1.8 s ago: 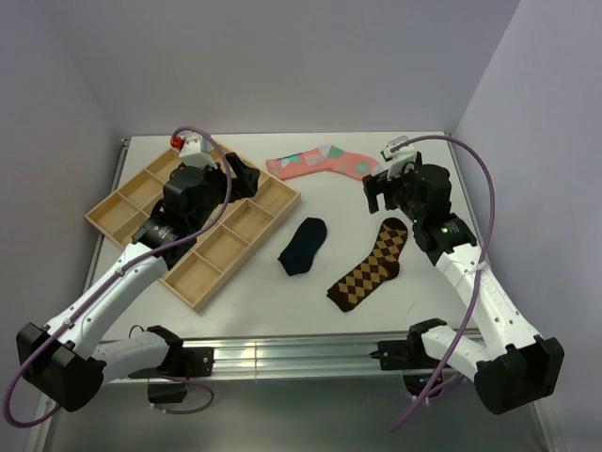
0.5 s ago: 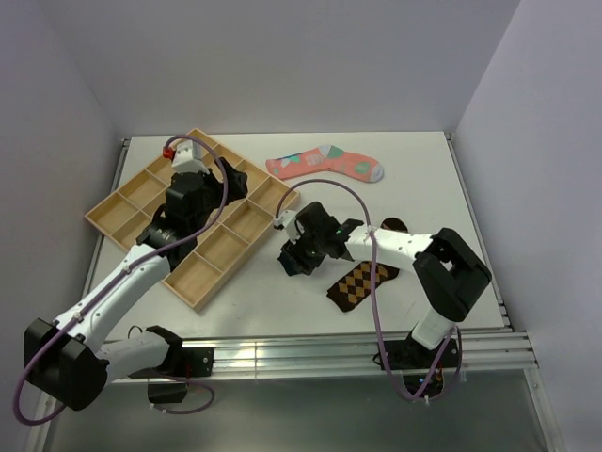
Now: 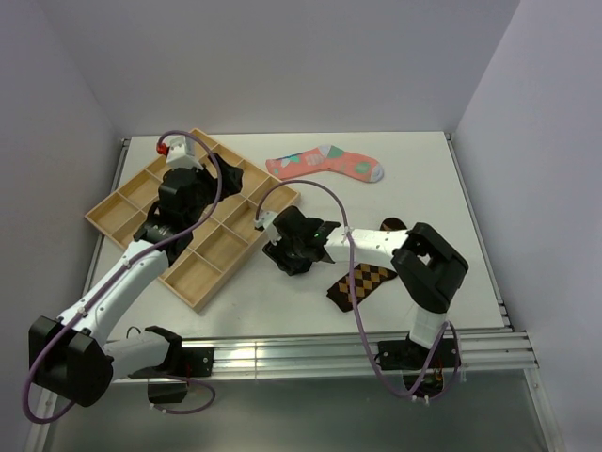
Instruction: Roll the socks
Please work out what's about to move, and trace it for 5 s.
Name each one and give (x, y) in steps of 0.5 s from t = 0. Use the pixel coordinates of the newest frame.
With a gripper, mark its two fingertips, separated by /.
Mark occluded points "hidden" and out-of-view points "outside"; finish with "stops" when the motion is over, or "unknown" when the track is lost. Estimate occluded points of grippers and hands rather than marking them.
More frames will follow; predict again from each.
dark navy ankle sock: (304, 247) (304, 247) (304, 247) (304, 247) (304, 247) (309, 249) (316, 254) stops
robot's left gripper: (213, 178)/(239, 169) (215, 184)/(241, 175) (217, 184)/(242, 176) (220, 188)/(244, 180) (220, 188)/(244, 180) (225, 192)/(247, 185) (263, 222)/(271, 221) (289, 250)/(295, 252) (297, 262)/(303, 267) (308, 266)/(313, 271) (308, 270)/(313, 276)
robot's right gripper: (280, 267)/(289, 256) (286, 268)/(293, 259) (289, 271)/(297, 260) (291, 272)/(299, 259) (295, 273)/(302, 261) (301, 274)/(302, 272) (320, 271)/(321, 271) (320, 285)/(321, 284) (316, 282)/(316, 282) stops

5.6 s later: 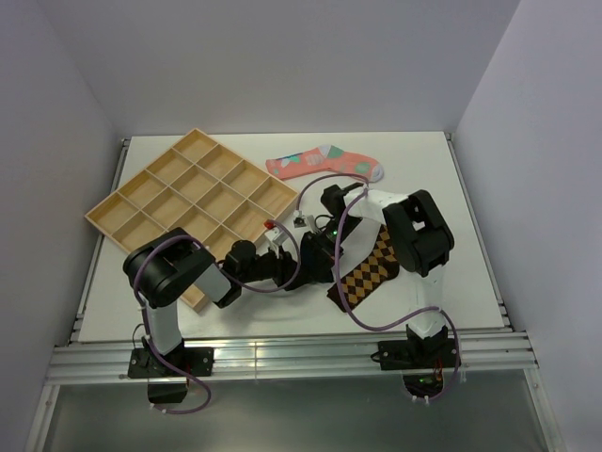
brown argyle sock: (372, 266) (372, 266) (372, 266) (372, 266) (372, 266) (375, 264) (389, 241) stops
robot's left gripper: (307, 270)/(313, 278) (307, 271)/(313, 279) (309, 271)/(313, 275) (313, 272)/(313, 272) (314, 271)/(314, 271) (313, 272)/(313, 272) (313, 276)/(313, 276) (313, 282)/(313, 282) stops
robot's right gripper: (317, 279)/(317, 279) (318, 277)/(318, 277) (318, 277)/(319, 277) (316, 274)/(324, 269) (344, 256)/(353, 251) (364, 259)/(373, 255) (377, 234)/(388, 232) (371, 233)/(380, 228) (344, 270)/(348, 260) (329, 281)/(332, 270) (324, 282)/(328, 271)

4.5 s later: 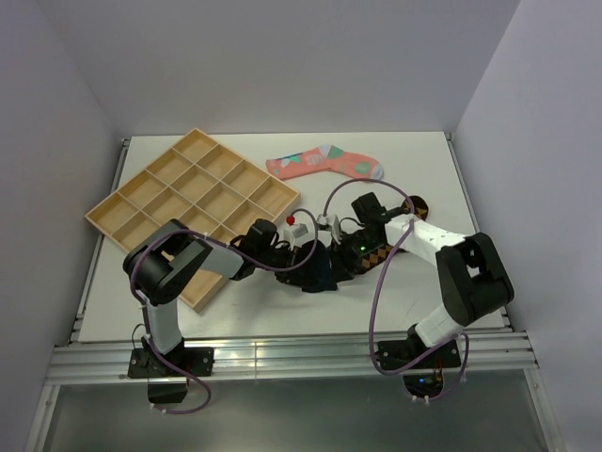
robot's left gripper: (312, 285)/(312, 285) (312, 284)/(312, 284) (312, 284)/(312, 284) (312, 281)/(312, 281) (302, 274)/(306, 276) (308, 264)/(314, 269) (317, 269)/(325, 276) (318, 273)/(326, 281) (317, 272)/(324, 280) (322, 278)/(328, 286) (324, 279)/(330, 287)

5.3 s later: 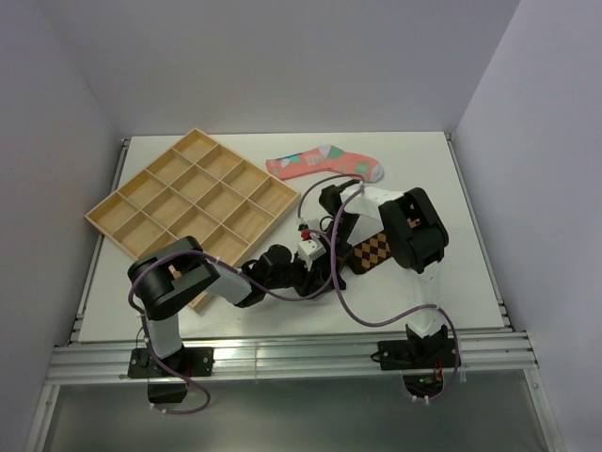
dark navy ankle sock: (325, 268) (326, 269) (323, 273) (323, 277) (323, 279) (324, 280) (324, 281) (324, 281) (323, 278) (324, 280) (327, 281)
robot's left gripper: (325, 280)/(330, 287) (331, 282)/(331, 282) (326, 288)/(326, 288) (324, 292)/(324, 292) (325, 294)/(325, 294) (324, 296)/(324, 296) (324, 297)/(324, 297) (322, 295)/(324, 295) (308, 266)/(311, 266) (287, 278)/(289, 277) (304, 284)/(308, 286)
robot's right gripper: (333, 279)/(333, 279) (334, 280)/(334, 280) (333, 269)/(340, 264) (348, 257)/(353, 249) (345, 290)/(345, 277) (339, 301)/(336, 285) (333, 307)/(330, 292) (328, 296)/(328, 294) (326, 295)/(326, 293) (327, 297)/(326, 296) (331, 296)/(331, 296)

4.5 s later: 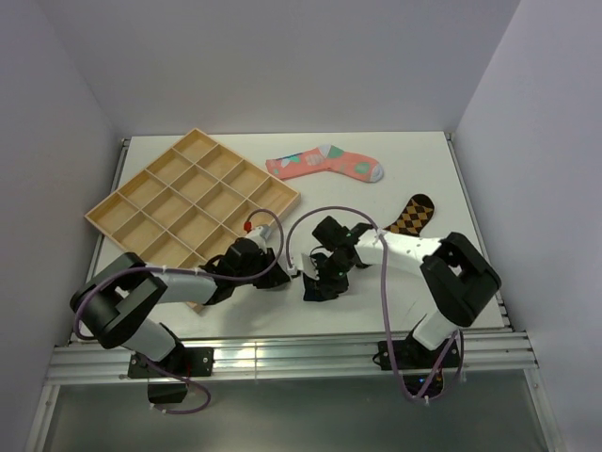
robot's left gripper: (287, 278)/(289, 277) (304, 284)/(308, 286) (321, 286)/(329, 293) (325, 292)/(332, 301) (334, 292)/(334, 293) (335, 294)/(335, 294) (332, 295)/(332, 295) (334, 289)/(334, 289) stops
robot's right gripper: (327, 297)/(326, 296) (331, 296)/(331, 296) (336, 300)/(336, 300) (339, 297)/(339, 297) (340, 297)/(341, 297) (341, 289)/(346, 283) (350, 261)/(358, 252) (357, 274)/(362, 259) (345, 301)/(344, 282) (341, 306)/(338, 287) (340, 296)/(339, 293)

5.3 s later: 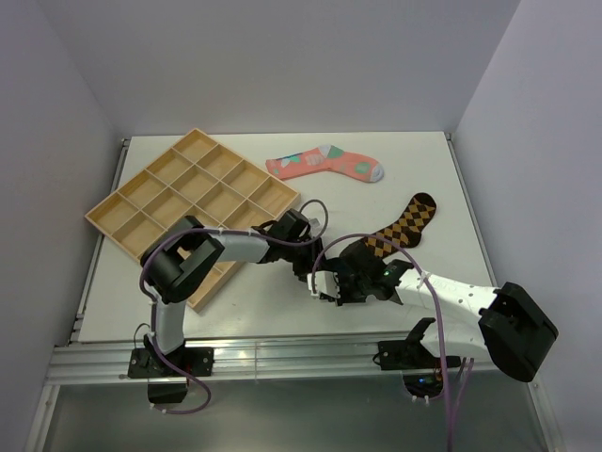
robot's left gripper: (325, 282)/(333, 279) (316, 271)/(326, 269) (323, 271)/(330, 270) (320, 270)/(320, 270) (318, 269)/(318, 269) (310, 273)/(315, 271) (301, 291)/(309, 293) (326, 278)/(333, 285) (325, 279)/(332, 285) (330, 283)/(332, 285) (333, 286)/(333, 286)
robot's right gripper: (339, 296)/(339, 293) (339, 295)/(339, 293) (339, 295)/(339, 293) (340, 296)/(340, 293) (339, 292)/(339, 290) (338, 291)/(337, 290) (337, 292)/(337, 291) (337, 292)/(337, 291) (337, 292)/(337, 291) (337, 293)/(338, 290) (338, 289)/(341, 280)

